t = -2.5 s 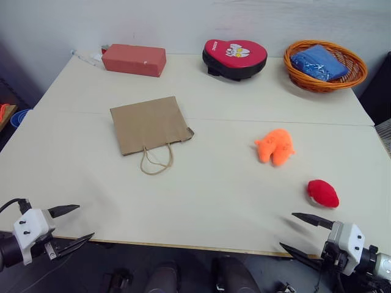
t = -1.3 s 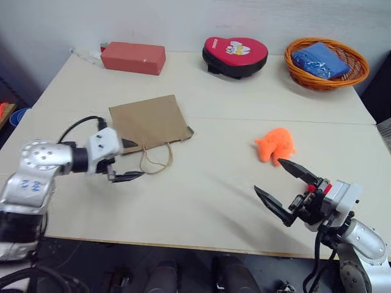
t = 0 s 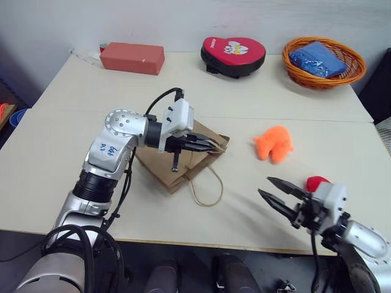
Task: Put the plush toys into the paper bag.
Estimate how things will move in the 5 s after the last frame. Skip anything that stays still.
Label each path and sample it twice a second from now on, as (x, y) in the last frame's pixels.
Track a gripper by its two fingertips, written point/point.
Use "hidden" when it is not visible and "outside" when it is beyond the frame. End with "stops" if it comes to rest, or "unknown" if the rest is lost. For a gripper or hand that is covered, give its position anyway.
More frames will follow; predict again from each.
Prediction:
brown paper bag: (181, 154) (184, 153) (186, 153) (194, 148) (194, 149) (196, 148) (199, 149) (197, 150) (196, 149) (190, 148) (206, 154)
orange plush toy: (275, 145) (274, 145) (273, 144) (272, 143) (272, 143) (274, 143) (278, 143) (257, 151) (214, 155) (201, 148) (211, 158)
red plush toy: (321, 190) (321, 190) (321, 190) (321, 190) (321, 190) hidden (324, 192) (324, 192) (324, 192) (325, 192) (329, 194)
left gripper: (215, 143)/(216, 148) (219, 131)/(219, 135) (222, 116)/(222, 120) (209, 87)/(209, 90) (205, 86)/(205, 89) (211, 96)/(211, 99) (215, 100)/(215, 103) (218, 101)/(218, 104) (224, 99)/(224, 102) (228, 97)/(228, 100) (224, 99)/(224, 102)
right gripper: (267, 178)/(258, 189) (233, 172)/(230, 177) (206, 165)/(205, 168) (195, 163)/(195, 165) (217, 158)/(212, 168) (254, 145)/(246, 162) (273, 144)/(271, 150) (259, 150)/(259, 153) (216, 153)/(216, 155) (216, 146)/(214, 151) (305, 159)/(289, 174)

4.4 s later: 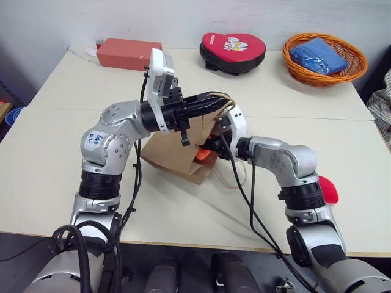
brown paper bag: (186, 147) (202, 153) (207, 157) (202, 157) (208, 159) (205, 156) (197, 151) (194, 155) (189, 150) (192, 151) (196, 151)
orange plush toy: (199, 146) (209, 156) (210, 162) (206, 161) (208, 163) (207, 160) (201, 157) (197, 162) (191, 158) (197, 157) (202, 157)
red plush toy: (324, 192) (329, 194) (326, 193) (320, 188) (315, 181) (255, 160) (210, 152) (193, 157) (182, 155) (187, 157) (191, 158)
left gripper: (229, 97)/(229, 100) (225, 99)/(225, 102) (222, 100)/(222, 103) (222, 100)/(222, 103) (223, 100)/(223, 103) (225, 99)/(225, 102) (228, 97)/(228, 100) (227, 95)/(227, 98) (225, 91)/(225, 94) (218, 82)/(219, 85) (216, 80)/(217, 83)
right gripper: (199, 143)/(199, 146) (287, 156)/(274, 169) (348, 180)/(325, 198) (343, 189)/(322, 206) (311, 175)/(302, 183) (249, 156)/(243, 164) (206, 150)/(202, 155) (189, 151)/(184, 159) (179, 155)/(176, 160) (211, 152)/(205, 164) (240, 170)/(230, 180)

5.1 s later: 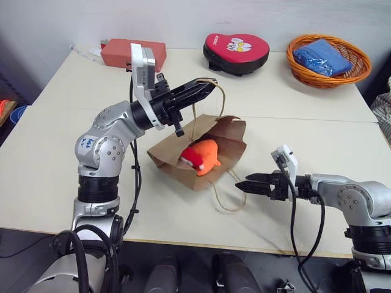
brown paper bag: (197, 151) (196, 153) (221, 138) (211, 131) (210, 133) (210, 132) (211, 133) (213, 133) (210, 133) stops
orange plush toy: (202, 157) (200, 157) (232, 145) (218, 137) (215, 135) (214, 134) (216, 136) (217, 137) (213, 135) hidden hidden
red plush toy: (191, 158) (185, 156) (211, 151) (198, 143) (199, 142) (200, 142) (202, 143) (203, 145) (200, 143) hidden hidden
left gripper: (216, 80)/(217, 83) (215, 81)/(216, 84) (207, 66)/(208, 69) (201, 65)/(202, 68) (175, 83)/(181, 93) (150, 109)/(163, 128) (175, 131)/(193, 147) (183, 136)/(203, 151) (179, 136)/(197, 153) (186, 134)/(205, 151) (190, 137)/(200, 148)
right gripper: (245, 177)/(235, 185) (228, 186)/(228, 187) (269, 124)/(269, 126) (252, 122)/(252, 123) (262, 122)/(261, 123) (269, 139)/(269, 141) (256, 159)/(255, 162) (243, 159)/(243, 161) (208, 156)/(208, 157) (194, 151)/(194, 154) (193, 153)/(192, 155)

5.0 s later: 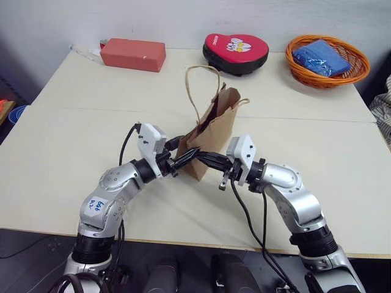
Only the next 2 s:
brown paper bag: (209, 134) (207, 142) (215, 171) (213, 168) (211, 163)
left gripper: (190, 137)/(200, 148) (183, 139)/(187, 143) (184, 153)/(185, 158) (170, 148)/(170, 166) (150, 142)/(151, 171)
right gripper: (193, 153)/(192, 155) (237, 159)/(237, 161) (294, 171)/(293, 173) (300, 173)/(299, 175) (296, 170)/(296, 172)

